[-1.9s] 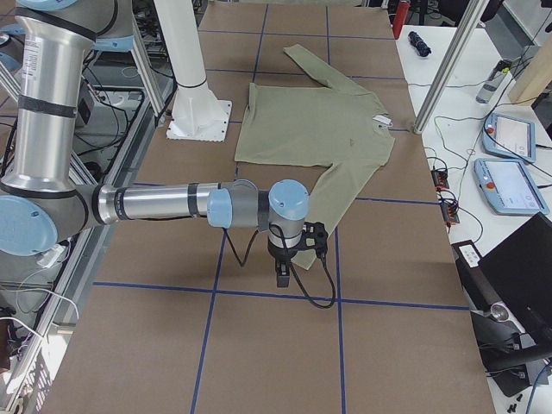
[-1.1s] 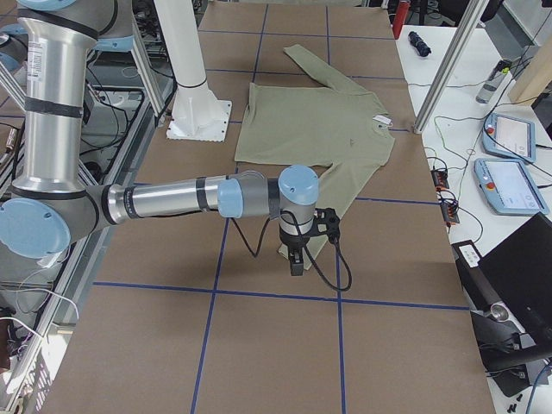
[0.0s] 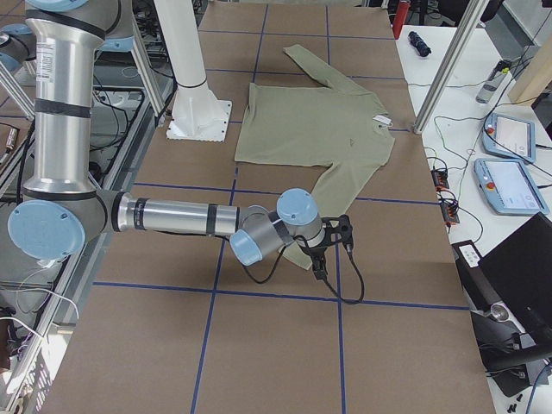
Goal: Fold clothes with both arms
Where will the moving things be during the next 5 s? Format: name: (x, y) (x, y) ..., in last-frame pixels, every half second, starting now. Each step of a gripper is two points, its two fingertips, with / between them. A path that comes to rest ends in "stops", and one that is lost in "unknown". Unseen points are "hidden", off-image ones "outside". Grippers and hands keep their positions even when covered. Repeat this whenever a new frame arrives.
robot's right gripper: (321, 246)/(323, 273) (315, 255)/(316, 276) (309, 254)/(311, 273) (306, 257)/(308, 274) (305, 258)/(307, 274) (306, 256)/(308, 271) (306, 258)/(308, 271) (310, 260)/(310, 261) (317, 243)/(318, 244) (327, 195)/(327, 196) (345, 136)/(345, 137)

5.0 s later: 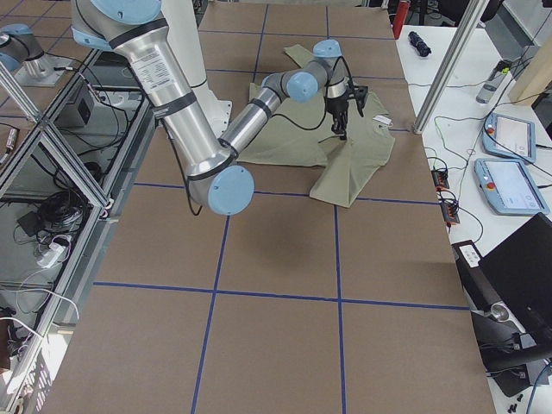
robot's left gripper: outside outside outside outside outside outside outside outside/(315, 4) (307, 18)/(299, 24) (296, 36)/(287, 43) (292, 44)/(282, 51)
robot's right gripper: (344, 137)/(344, 137) (360, 90)/(359, 91) (358, 72)/(357, 73) (346, 69)/(346, 69) (347, 71)/(347, 71) (351, 66)/(350, 69) (357, 59)/(355, 71) (364, 76)/(365, 90) (365, 113)/(371, 131) (358, 154)/(368, 175) (352, 165)/(362, 187)

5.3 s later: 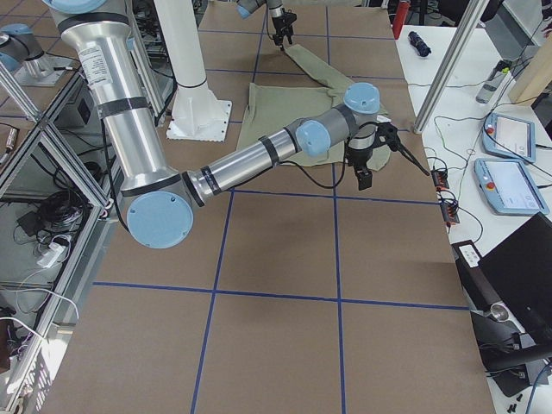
robot's left gripper: (291, 46)/(283, 53) (289, 49)/(283, 53) (289, 51)/(287, 52) (304, 47)/(304, 47) (335, 47)/(335, 47) (356, 63)/(356, 63) (355, 98)/(355, 98) (338, 118)/(337, 119) (333, 121)/(328, 126) (338, 104)/(330, 112) (344, 66)/(334, 73)
robot's right gripper: (352, 167)/(362, 189) (352, 168)/(362, 189) (351, 168)/(361, 190) (343, 185)/(351, 208) (337, 197)/(344, 221) (336, 200)/(342, 225) (337, 201)/(343, 225) (338, 201)/(344, 225) (338, 200)/(344, 224) (346, 179)/(355, 202) (347, 138)/(353, 157)

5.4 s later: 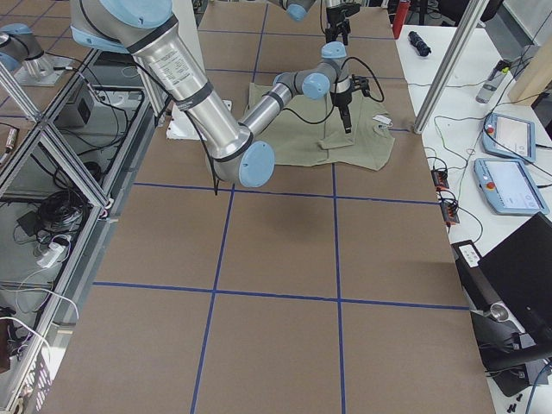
robot's right gripper: (345, 120)/(348, 133) (340, 120)/(343, 129) (338, 124)/(341, 130) (338, 127)/(340, 132) (338, 130)/(340, 134) (337, 131)/(339, 135) (338, 133)/(338, 133) (343, 138)/(343, 139) (353, 150)/(353, 150) (355, 153)/(356, 153) (347, 139)/(352, 147)

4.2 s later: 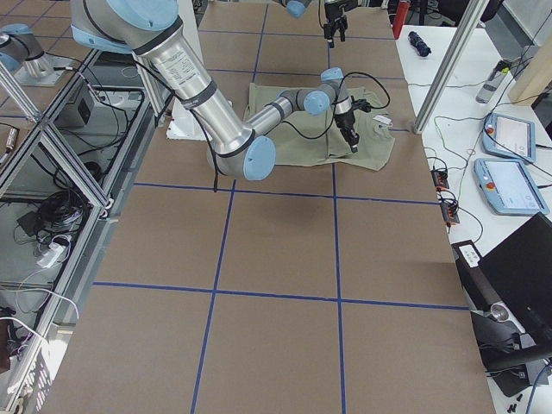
robot's left gripper: (343, 44)/(332, 49) (343, 44)/(332, 49) (336, 45)/(329, 51) (307, 55)/(304, 60) (283, 70)/(283, 74) (262, 81)/(263, 84) (255, 84)/(256, 88) (252, 86)/(253, 90) (252, 88)/(252, 89) (252, 84)/(252, 84) (252, 82)/(252, 83)
robot's right gripper: (355, 152)/(355, 152) (355, 151)/(357, 153) (340, 133)/(345, 145) (304, 126)/(303, 144) (267, 125)/(260, 144) (255, 125)/(247, 144) (256, 127)/(248, 146) (256, 127)/(248, 146) (257, 129)/(248, 148) (254, 141)/(246, 157) (250, 145)/(243, 159)

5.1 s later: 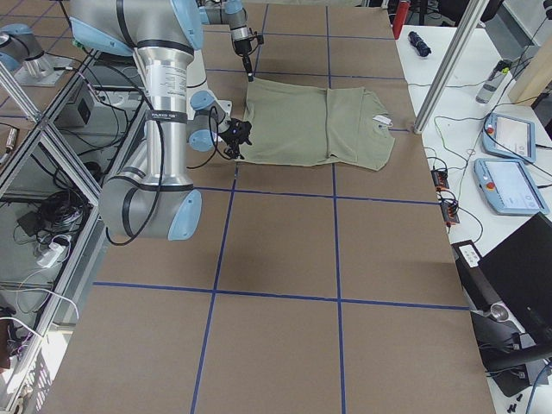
robot's left gripper: (252, 83)/(252, 83) (252, 82)/(252, 83) (252, 82)/(252, 83) (252, 82)/(252, 82) (252, 82)/(252, 82) (252, 82)/(252, 82) (251, 80)/(251, 80) (240, 46)/(240, 46) (259, 46)/(259, 46) (299, 51)/(299, 51) (323, 64)/(323, 64)
robot's right gripper: (250, 146)/(244, 159) (248, 150)/(242, 162) (243, 150)/(236, 162) (242, 152)/(236, 164) (243, 154)/(238, 164) (242, 155)/(239, 162) (241, 152)/(241, 153) (231, 120)/(231, 121) (254, 110)/(253, 111) (294, 115)/(294, 116) (327, 127)/(327, 128)

